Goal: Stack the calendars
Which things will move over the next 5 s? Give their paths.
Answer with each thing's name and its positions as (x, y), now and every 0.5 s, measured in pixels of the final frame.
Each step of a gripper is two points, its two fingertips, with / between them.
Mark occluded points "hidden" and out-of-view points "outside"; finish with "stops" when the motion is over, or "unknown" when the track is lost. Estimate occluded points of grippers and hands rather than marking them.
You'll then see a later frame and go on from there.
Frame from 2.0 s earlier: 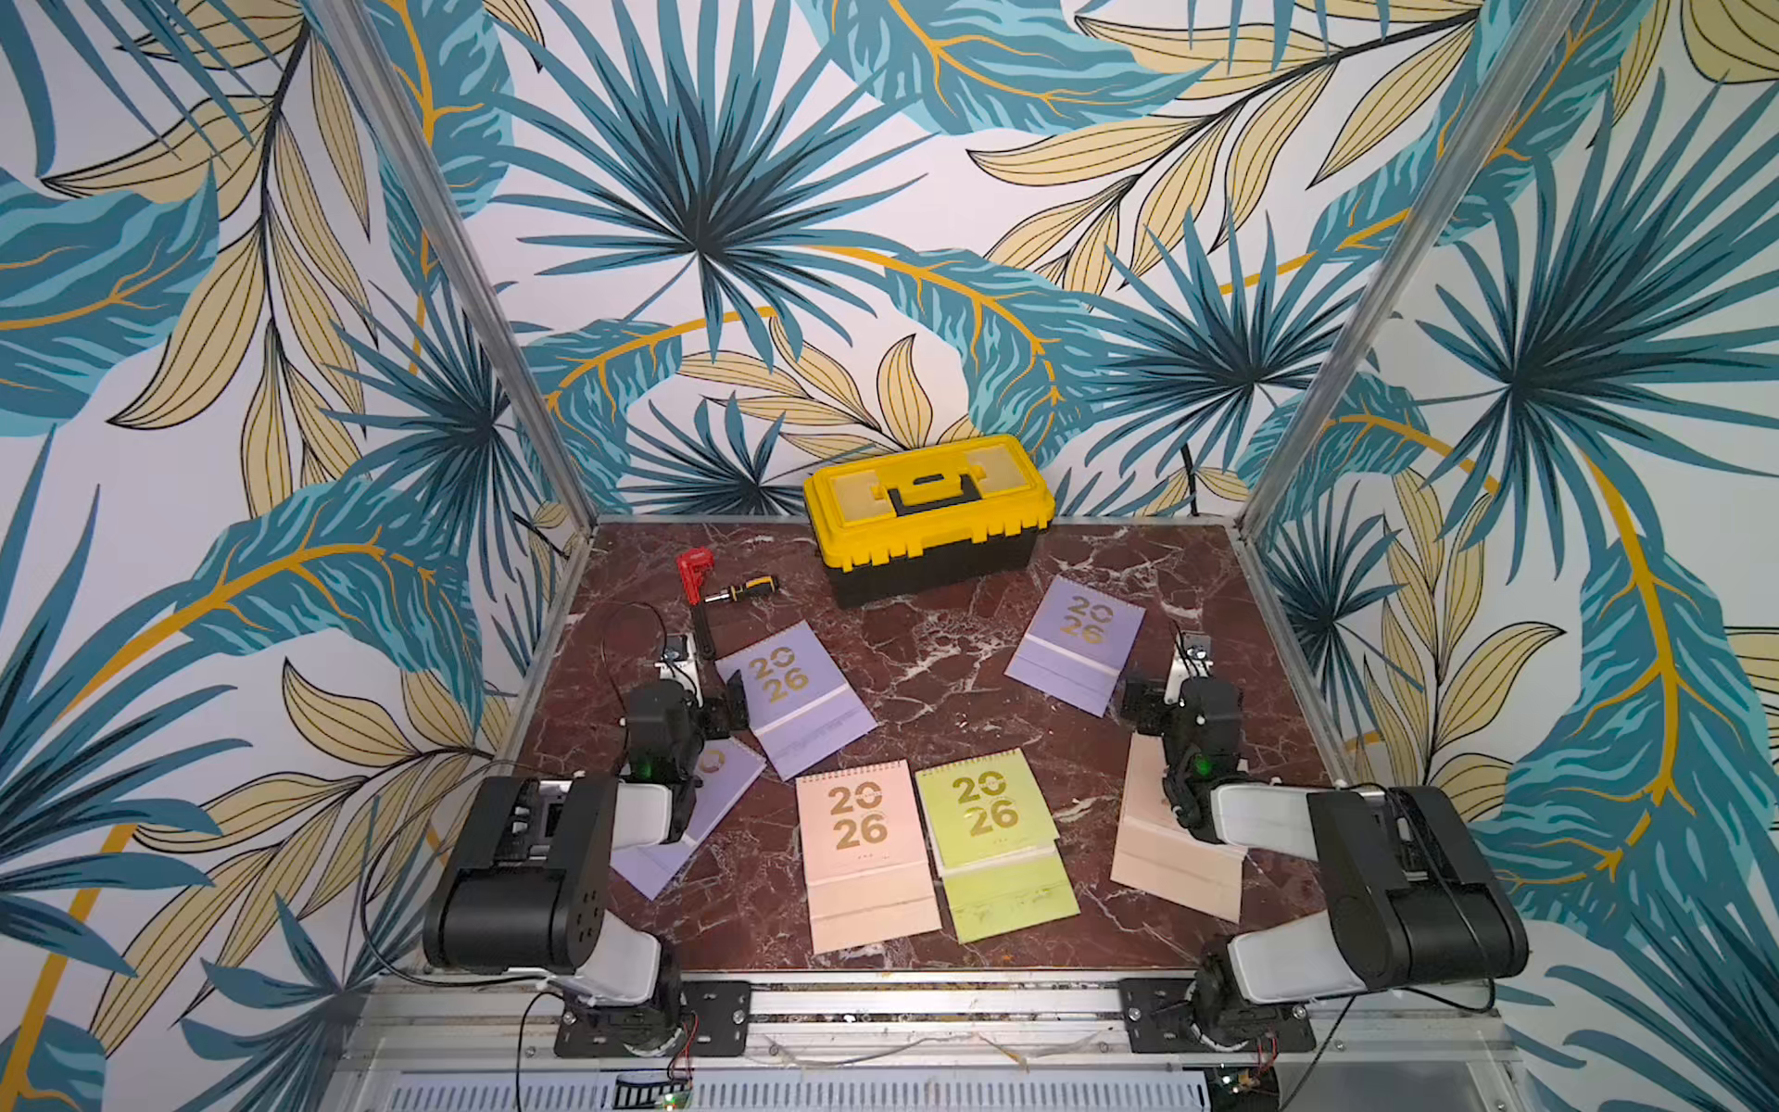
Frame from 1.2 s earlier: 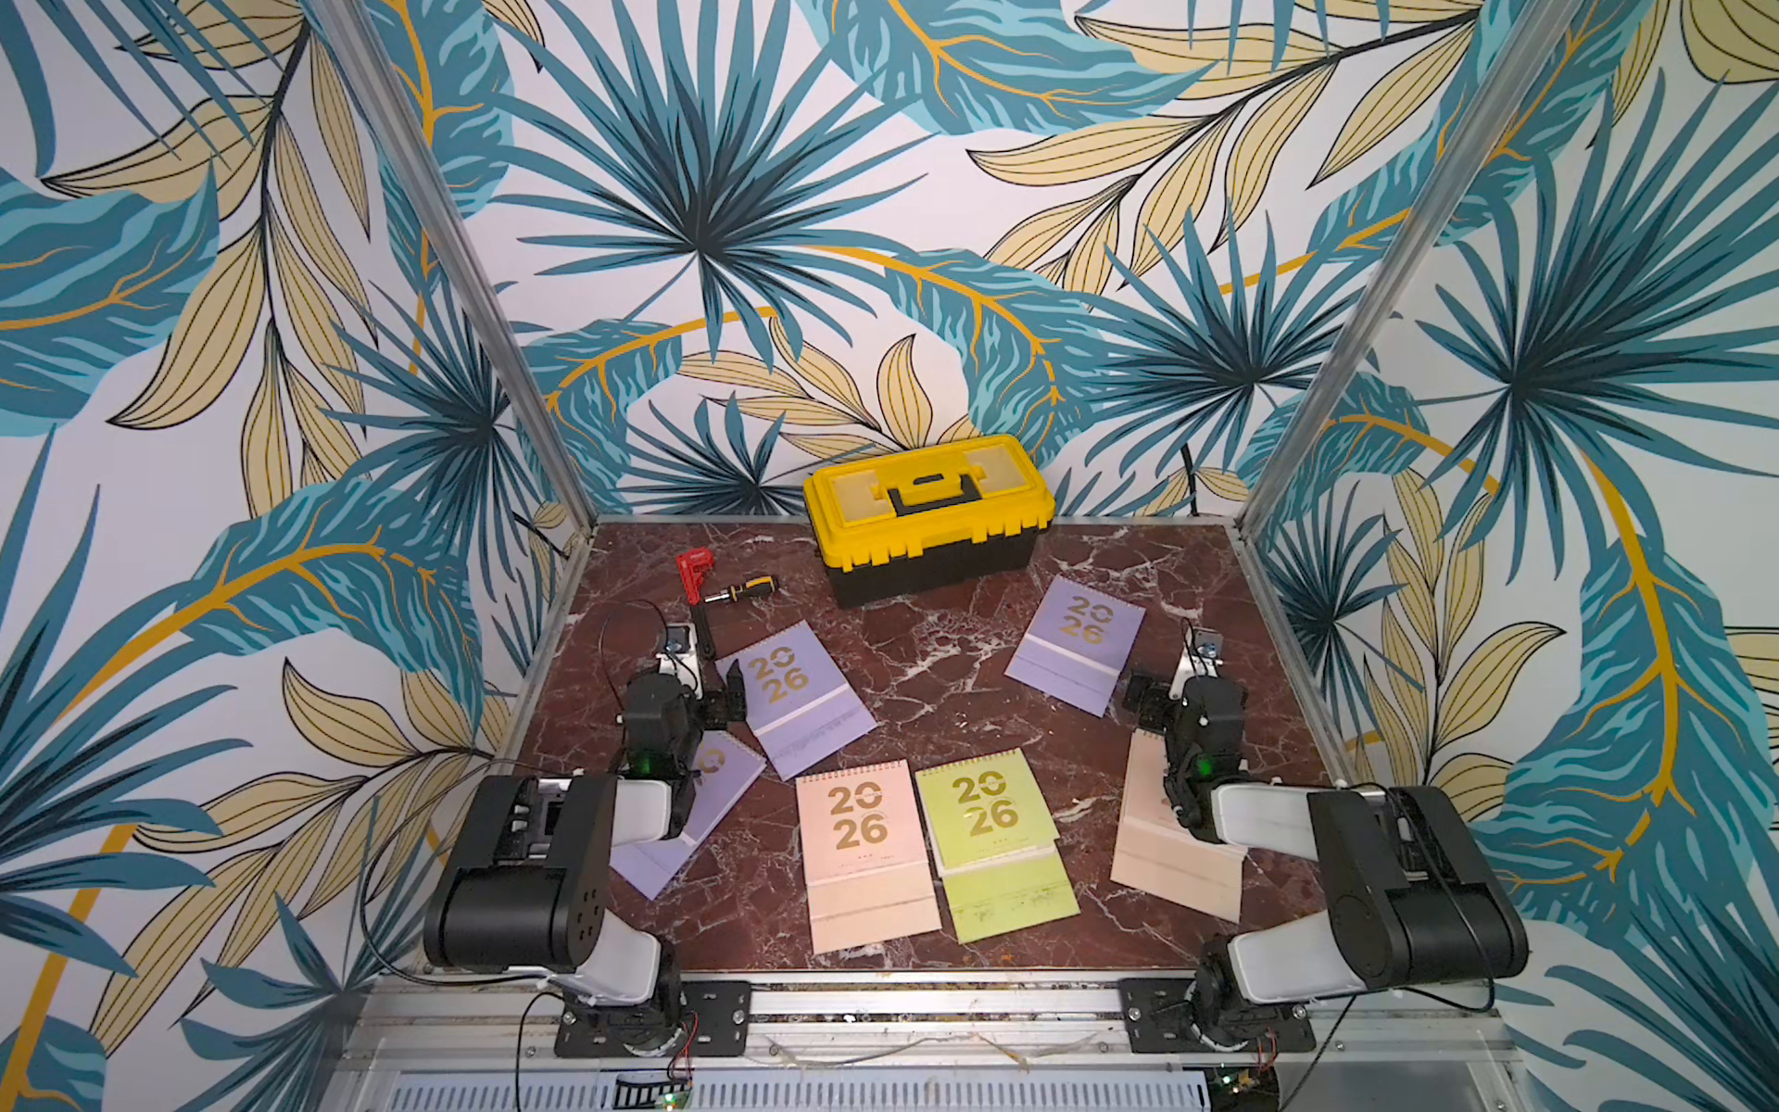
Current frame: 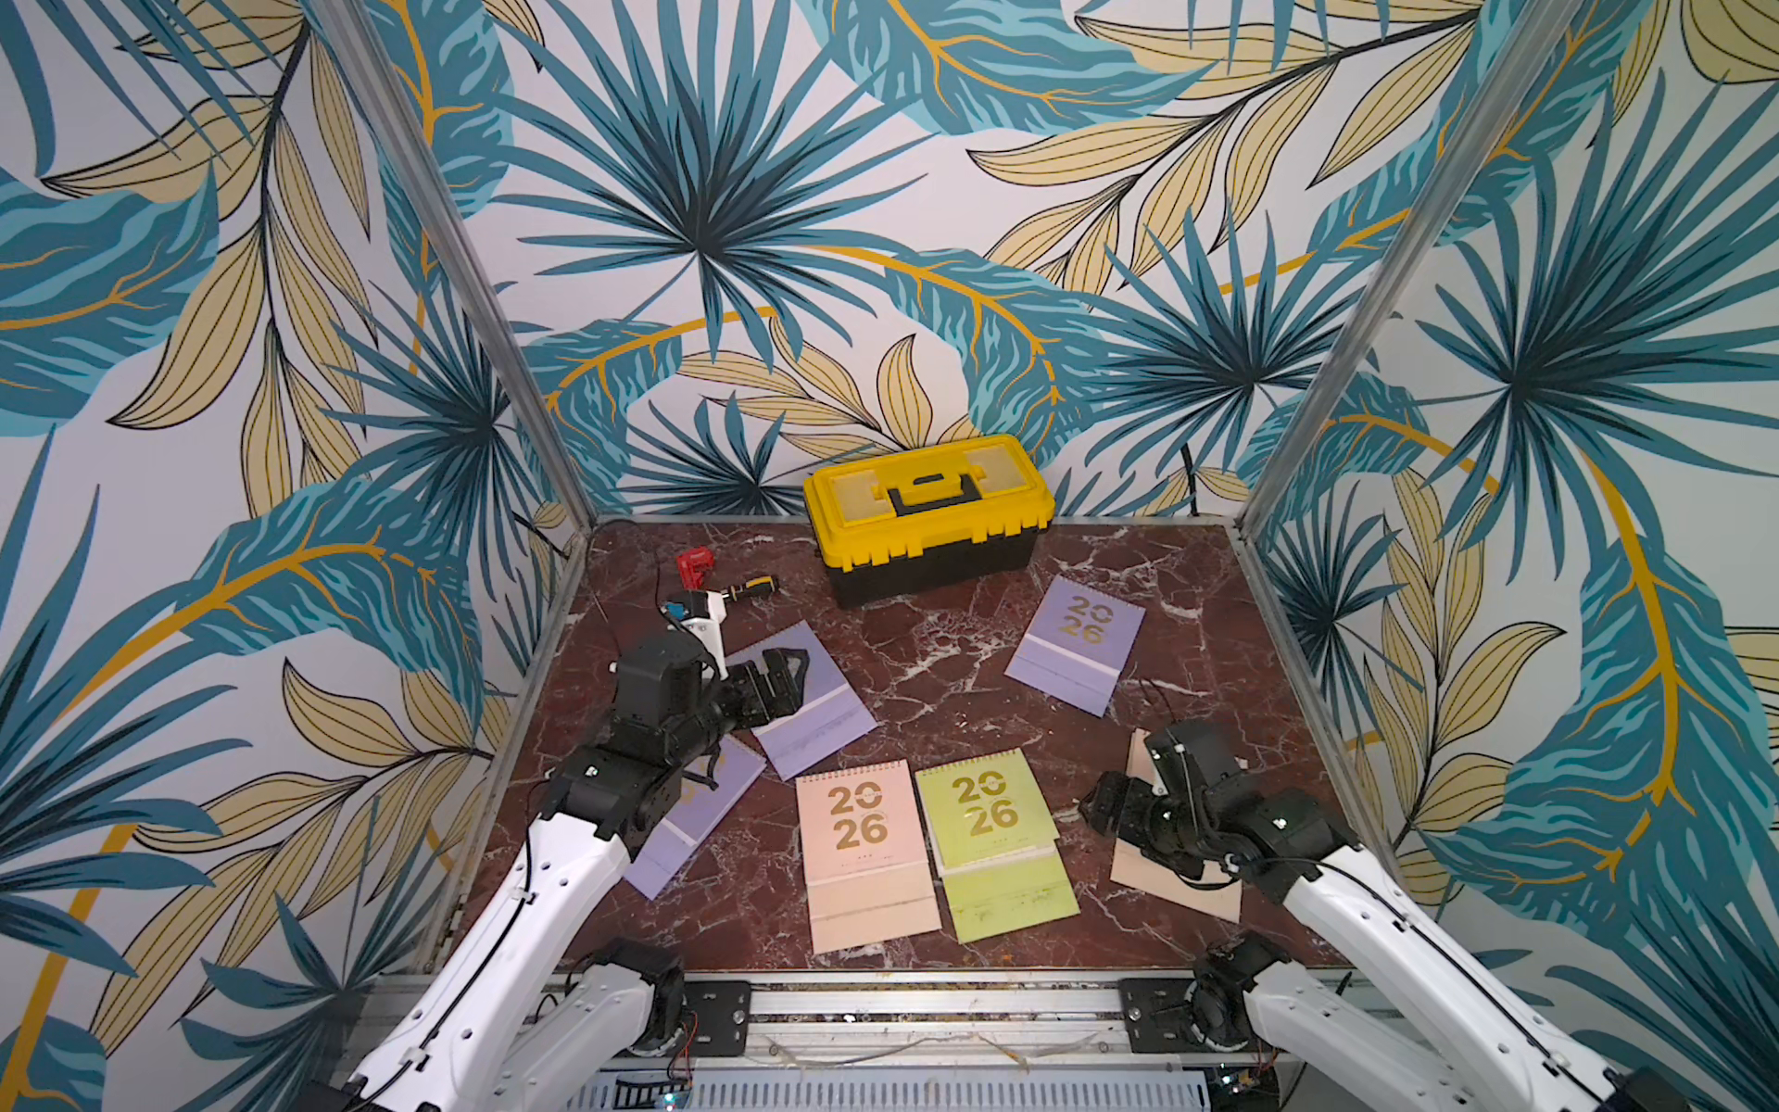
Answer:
robot's left gripper: (740, 670)/(804, 656) (802, 744)/(859, 721) (829, 770)/(881, 741) (903, 811)/(920, 802) (927, 793)/(927, 793) (924, 789)/(924, 789) (920, 797)/(920, 797) (923, 798)/(923, 798) (930, 784)/(930, 784) (896, 749)/(896, 749) (787, 830)/(787, 830)
robot's right gripper: (1084, 806)/(1145, 836) (1019, 822)/(1085, 828) (998, 805)/(1052, 809) (1006, 810)/(1059, 819) (1007, 815)/(1058, 827) (1003, 813)/(1053, 825) (1002, 817)/(1052, 829) (1002, 817)/(1050, 829) (1004, 818)/(1052, 831) (1021, 792)/(1076, 802) (895, 789)/(945, 799)

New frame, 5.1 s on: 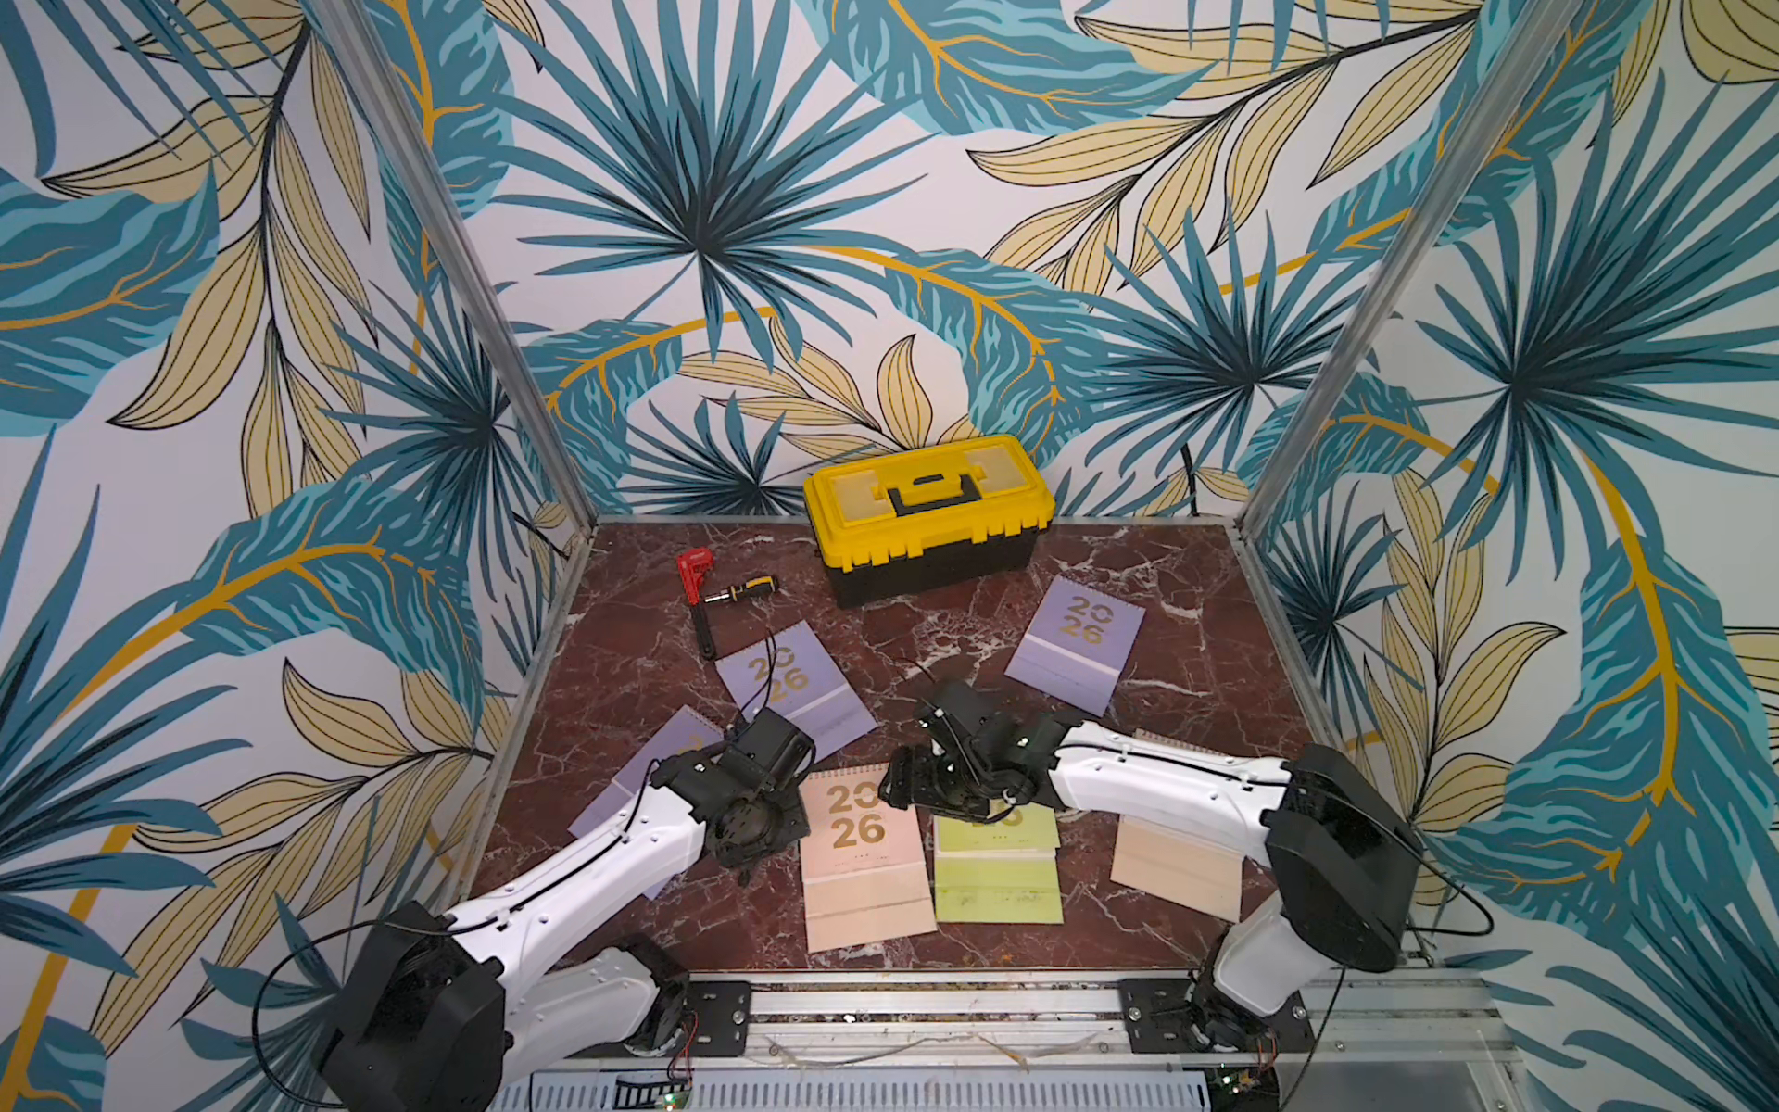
pink 2026 calendar: (862, 853) (862, 853) (862, 853) (859, 853) (852, 851) (837, 847) (829, 829) (844, 828) (887, 814) (970, 801) (1004, 816)
robot's left gripper: (781, 834)/(781, 834) (780, 846)/(780, 846) (791, 841)/(791, 841) (793, 845)/(793, 845) (786, 844)/(786, 844) (773, 844)/(773, 844) (780, 839)/(780, 839) (780, 836)/(780, 836) (800, 778)/(803, 776) (853, 767)/(873, 754) (888, 768)/(908, 754)
robot's right gripper: (882, 791)/(932, 801) (866, 791)/(917, 802) (868, 799)/(920, 810) (861, 805)/(915, 815) (848, 800)/(900, 814) (854, 803)/(888, 814) (819, 790)/(836, 798) (845, 796)/(851, 797) (905, 772)/(910, 775) (996, 776)/(999, 779) (1030, 790)/(1032, 794)

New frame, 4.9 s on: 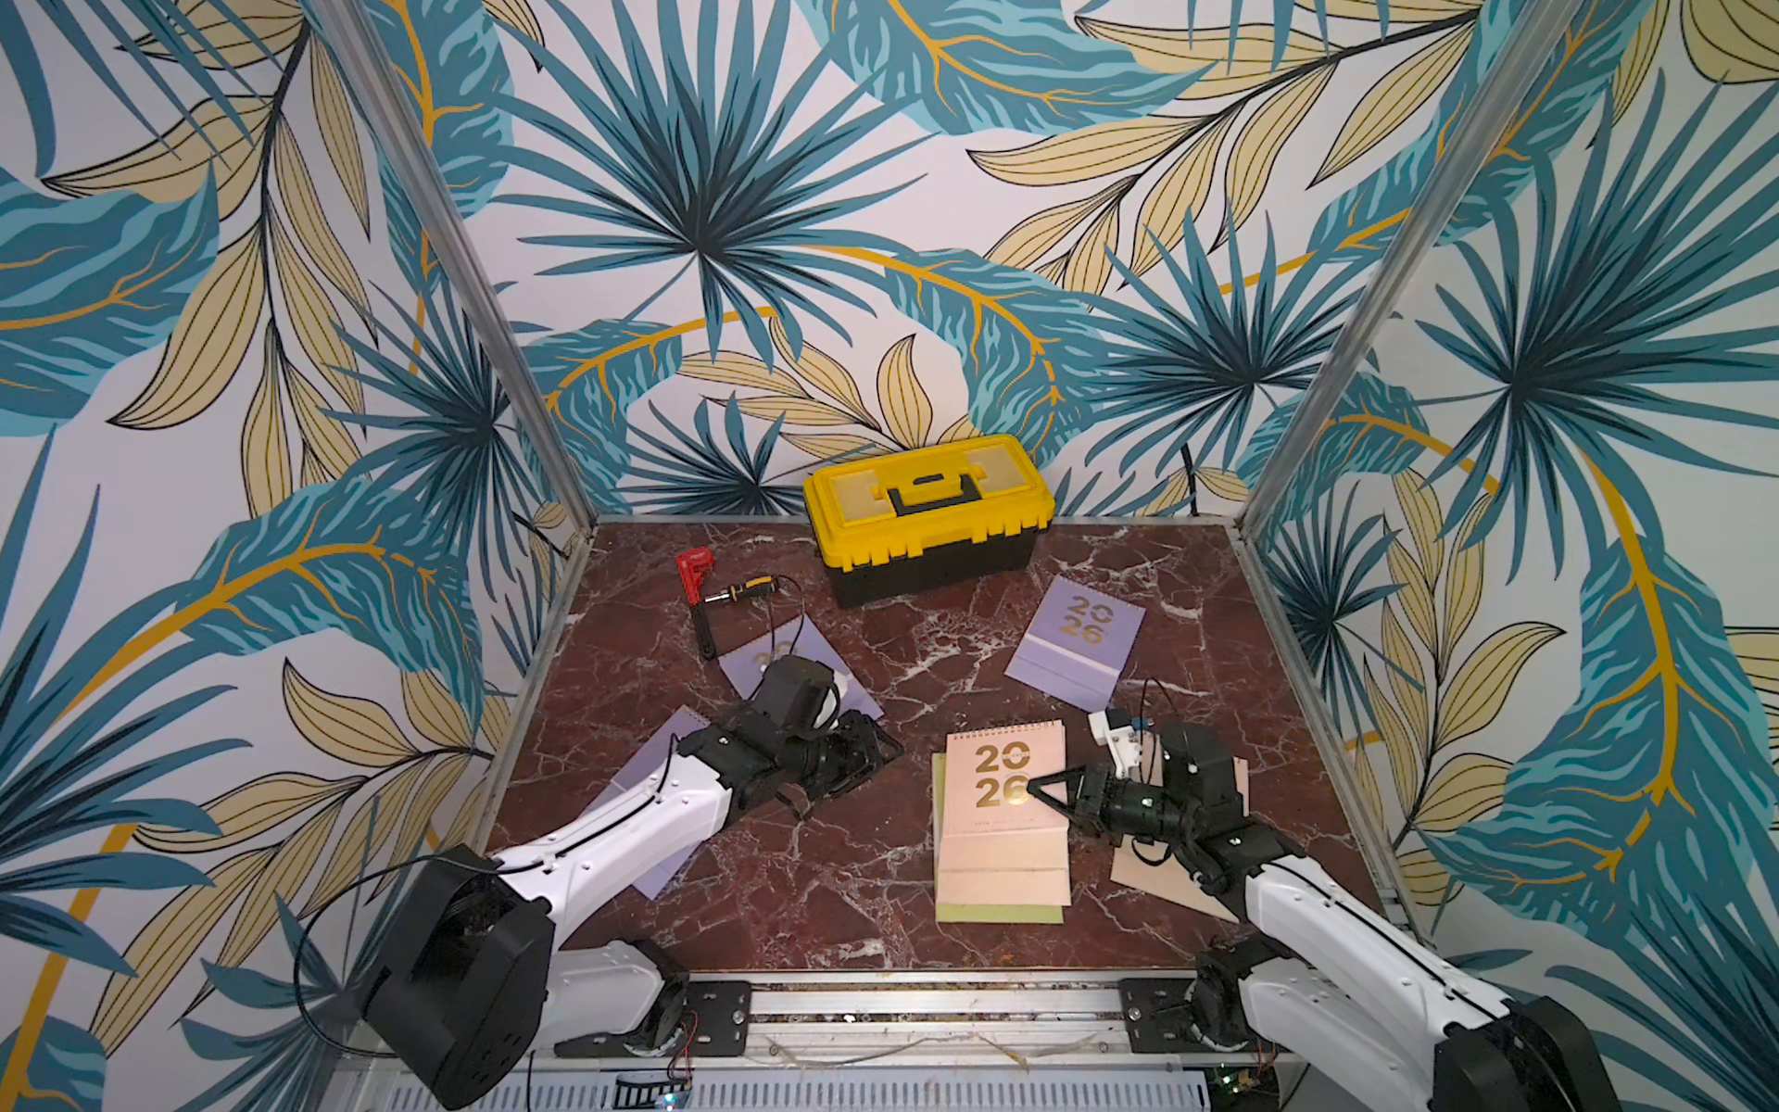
robot's left gripper: (882, 766)/(903, 752) (909, 785)/(933, 770) (917, 795)/(944, 777) (921, 803)/(948, 784) (924, 810)/(951, 792) (934, 805)/(961, 787) (935, 806)/(962, 788) (935, 807)/(962, 789) (937, 795)/(954, 783) stops
robot's right gripper: (1029, 786)/(1031, 789) (1028, 807)/(1031, 810) (1022, 799)/(1024, 802) (1024, 803)/(1031, 810) (1047, 805)/(1076, 823) (1059, 826)/(1081, 839) (1052, 815)/(1063, 822) (1048, 807)/(1056, 814) (1054, 822)/(1067, 831) (1046, 818)/(1056, 826) (1042, 814)/(1060, 825)

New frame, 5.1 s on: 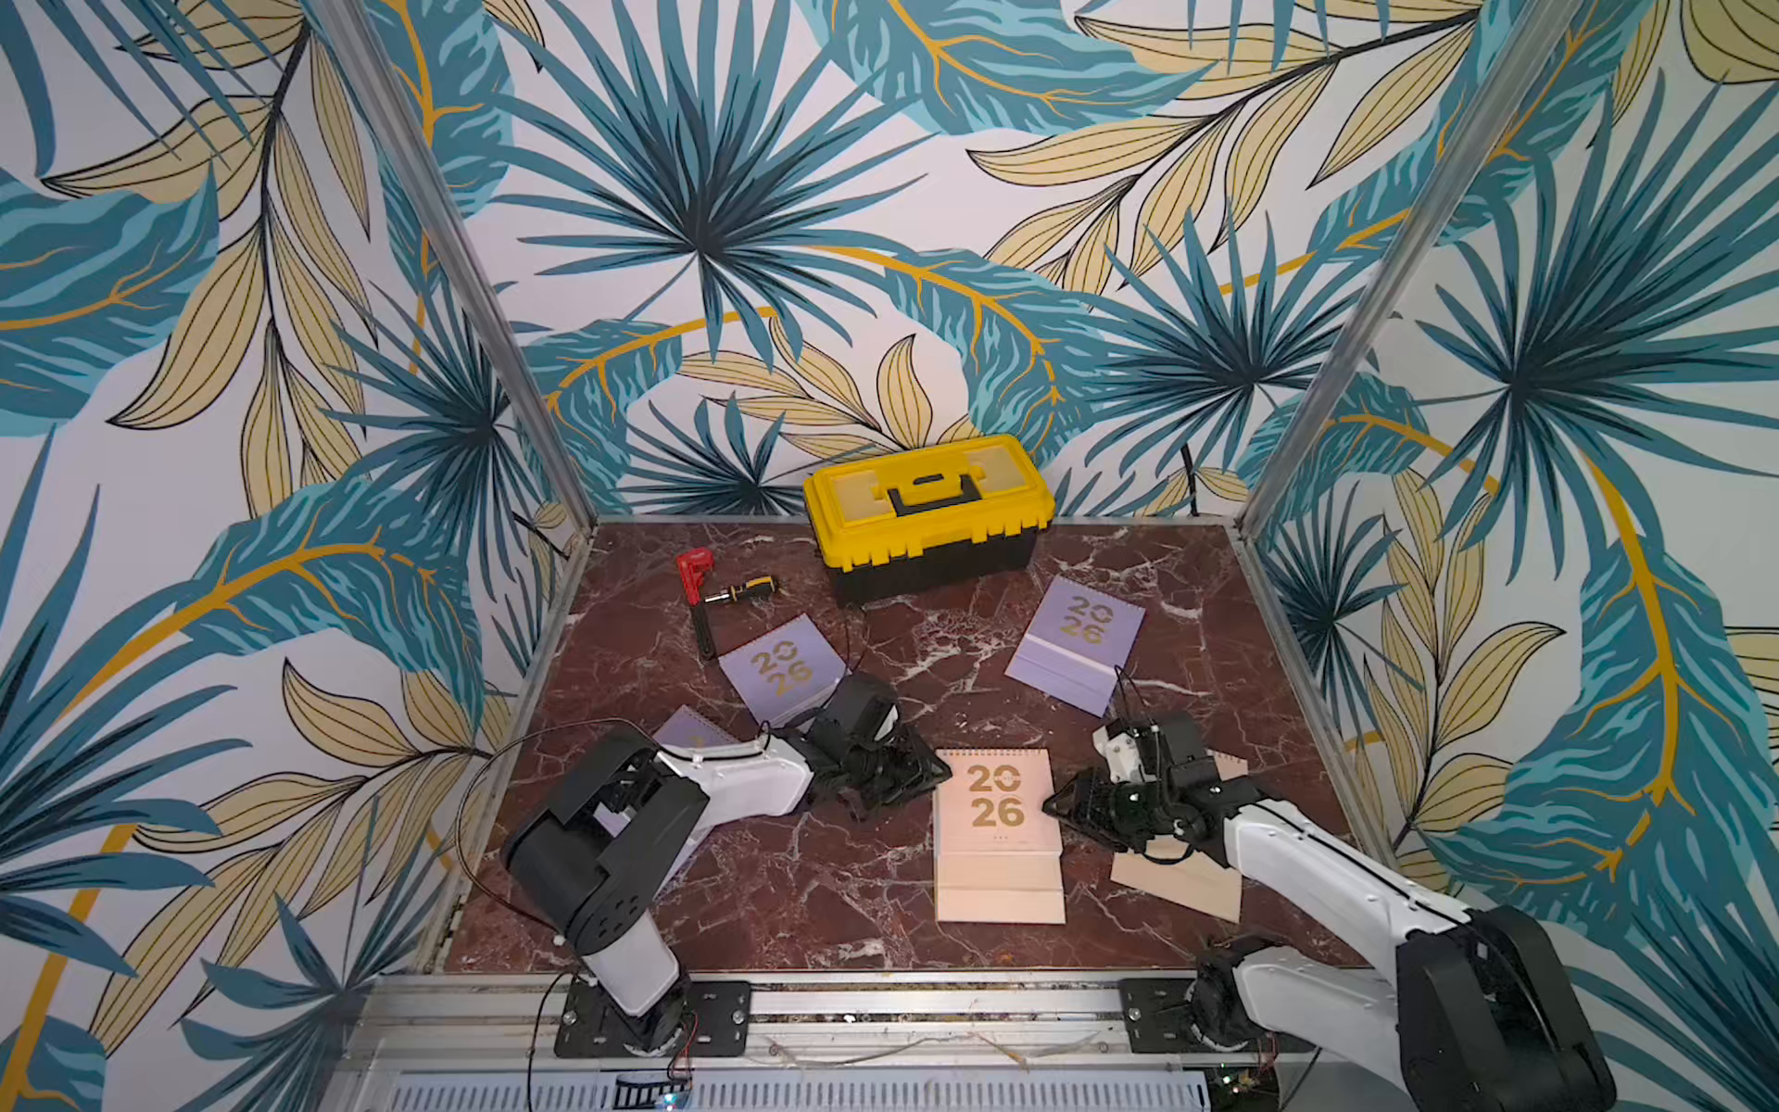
robot's left gripper: (933, 782)/(948, 771) (906, 768)/(921, 755) (898, 771)/(915, 759) (920, 741)/(938, 730) (945, 735)/(964, 725) (958, 743)/(977, 734) (980, 738)/(999, 729) (1072, 735)/(1079, 732) (1097, 748)/(1097, 748) (1099, 774)/(1099, 774) (1110, 777)/(1110, 777)
robot's right gripper: (1044, 808)/(1065, 821) (1066, 782)/(1091, 794) (1126, 778)/(1158, 796) (1188, 781)/(1225, 812) (1234, 779)/(1276, 826) (1221, 788)/(1260, 837) (1196, 768)/(1229, 818) (1196, 773)/(1230, 823) (1199, 777)/(1232, 830) (1201, 782)/(1231, 837) (1197, 770)/(1223, 825)

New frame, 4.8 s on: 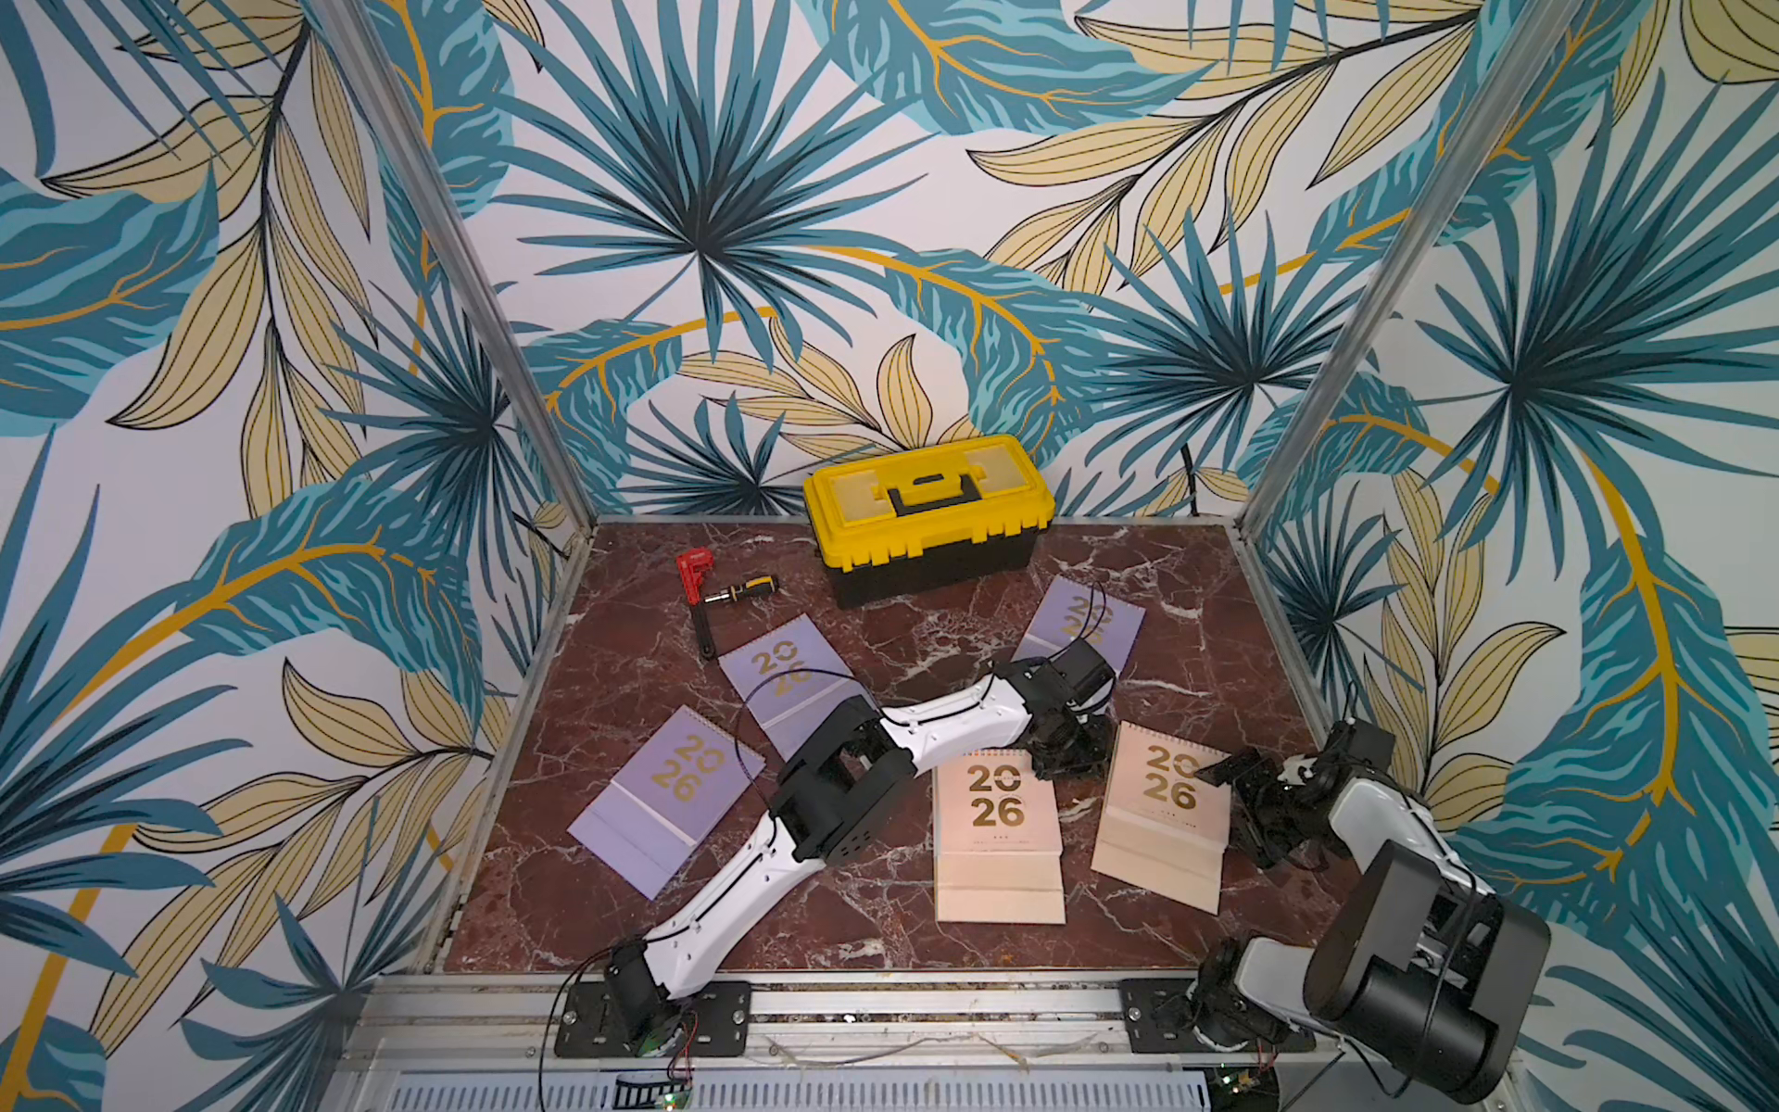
pink 2026 calendar: (1165, 815) (1167, 795) (1169, 790) (1170, 792) (1167, 780) (1166, 770) (1166, 756) (1126, 743) (1065, 751) (1037, 780) (1013, 806)
robot's left gripper: (1104, 778)/(1104, 778) (1107, 775)/(1107, 775) (1105, 772)/(1105, 772) (1112, 780)/(1112, 780) (1110, 777)/(1110, 777) (1105, 770)/(1105, 770) (1115, 695)/(1115, 695) (1062, 658)/(1062, 658) (1014, 656)/(1014, 656) (996, 674)/(996, 674) (996, 674)/(996, 674)
robot's right gripper: (1197, 776)/(1226, 831) (1197, 755)/(1218, 806) (1205, 725)/(1218, 769) (1189, 767)/(1206, 818) (1194, 747)/(1200, 772) (1192, 760)/(1193, 765) (1199, 748)/(1200, 752) (1159, 729)/(1159, 733) (1082, 744)/(1082, 747) (1047, 789)/(1047, 793) (1036, 795)/(1037, 798)

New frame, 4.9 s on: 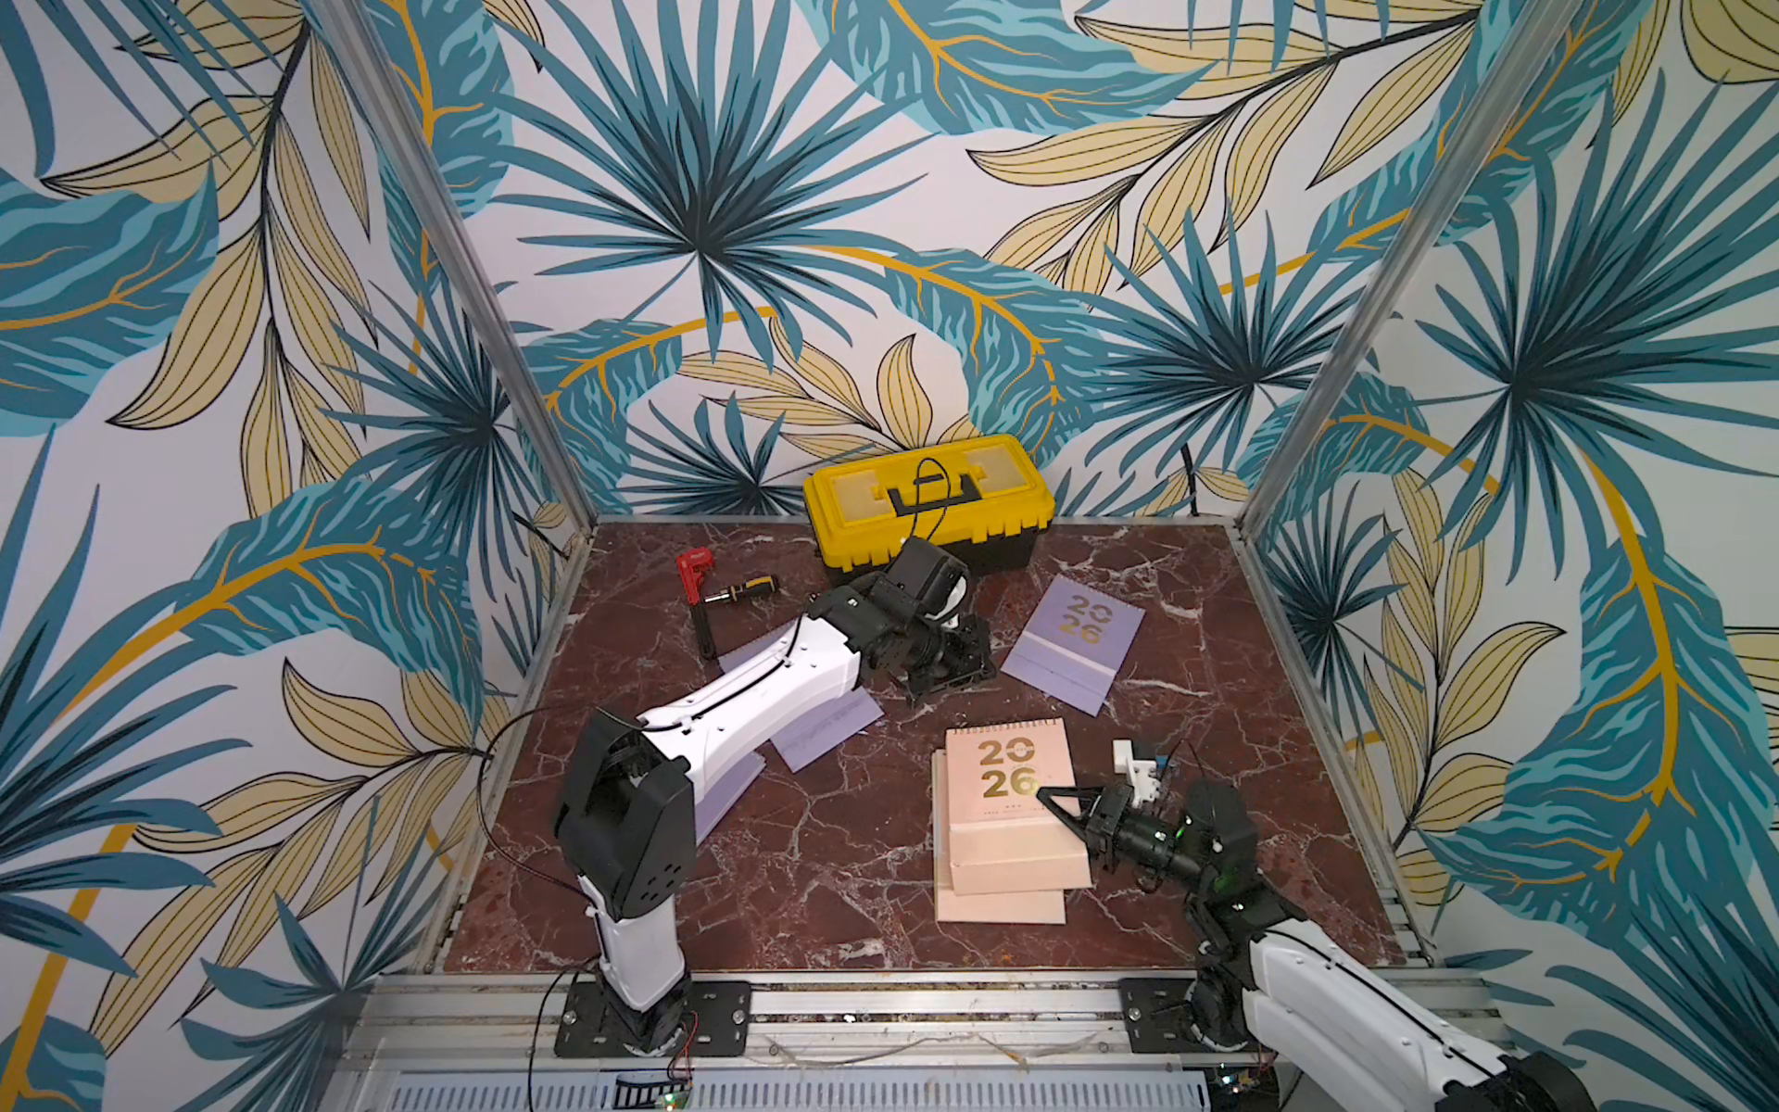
robot's left gripper: (996, 674)/(996, 674) (987, 693)/(987, 693) (983, 699)/(983, 699) (967, 720)/(967, 720) (944, 732)/(945, 732) (928, 768)/(928, 768) (917, 796)/(917, 796) (921, 810)/(921, 810) stops
robot's right gripper: (1040, 793)/(1040, 796) (1031, 804)/(1032, 807) (1032, 816)/(1039, 830) (1033, 815)/(1057, 839) (1055, 803)/(1090, 825) (1084, 808)/(1109, 815) (1083, 807)/(1087, 807) (1075, 812)/(1076, 812) (1068, 818)/(1068, 818) stops

